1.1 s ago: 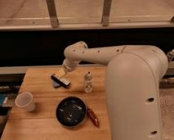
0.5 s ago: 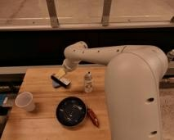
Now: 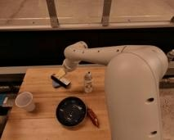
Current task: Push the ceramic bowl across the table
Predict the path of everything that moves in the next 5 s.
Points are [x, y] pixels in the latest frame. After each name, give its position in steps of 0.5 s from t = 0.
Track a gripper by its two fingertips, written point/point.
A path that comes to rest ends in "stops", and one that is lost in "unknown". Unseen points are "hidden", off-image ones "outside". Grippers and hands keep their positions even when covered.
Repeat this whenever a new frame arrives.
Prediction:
black ceramic bowl: [71, 112] [71, 112] [71, 112] [71, 112] [71, 112] [71, 112] [71, 112] [71, 112] [71, 112] [71, 112] [64, 115]
robot's right gripper: [58, 79]/[72, 70] [59, 78]/[71, 71] [63, 76]/[67, 73] [66, 73]/[67, 72] [74, 82]/[74, 81] [78, 92]/[79, 91] [82, 95]/[83, 94] [82, 95]/[83, 94] [89, 102]/[90, 102] [90, 108]/[91, 107] [82, 110]/[83, 110]

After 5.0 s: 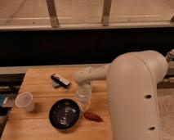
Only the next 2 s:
black ceramic bowl: [64, 115] [53, 119] [48, 121] [44, 124] [42, 125]
robot's right gripper: [82, 110]/[83, 110] [71, 113]/[72, 113] [65, 114]/[66, 114] [59, 117]/[60, 116] [61, 113]/[61, 113]

